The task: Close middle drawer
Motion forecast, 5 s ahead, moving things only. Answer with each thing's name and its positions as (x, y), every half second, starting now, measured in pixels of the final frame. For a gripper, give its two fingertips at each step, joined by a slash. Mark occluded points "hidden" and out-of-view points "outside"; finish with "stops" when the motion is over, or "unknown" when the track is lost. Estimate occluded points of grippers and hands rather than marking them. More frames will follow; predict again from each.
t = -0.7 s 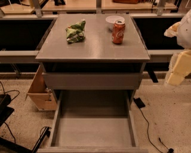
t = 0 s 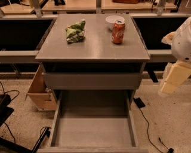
gray cabinet drawer: (94, 123) (94, 123) (94, 123) (94, 123) (94, 123) (94, 123) (94, 123) (94, 122) (94, 120) (94, 118) (94, 114)
robot gripper: (162, 41)/(162, 94) (163, 62)/(157, 116) (160, 80)/(152, 131) (156, 95)/(147, 142) (152, 110)/(142, 152) (139, 133)/(133, 152) outside outside (126, 152)/(125, 152) (124, 150)/(122, 150) (117, 141)/(116, 143)

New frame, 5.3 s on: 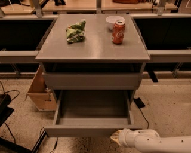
gray cabinet drawer: (94, 110) (94, 107) (94, 103) (94, 100) (94, 98) (94, 96) (94, 94) (94, 94) (94, 92) stops
robot gripper: (112, 136)/(111, 138) (112, 130)/(111, 132) (113, 124)/(112, 126) (113, 120)/(112, 122) (114, 118)/(113, 120) (115, 114)/(115, 116) (118, 111)/(117, 113) (118, 111)/(117, 113) (125, 103)/(114, 123) (124, 104)/(115, 121) (122, 108)/(117, 117)

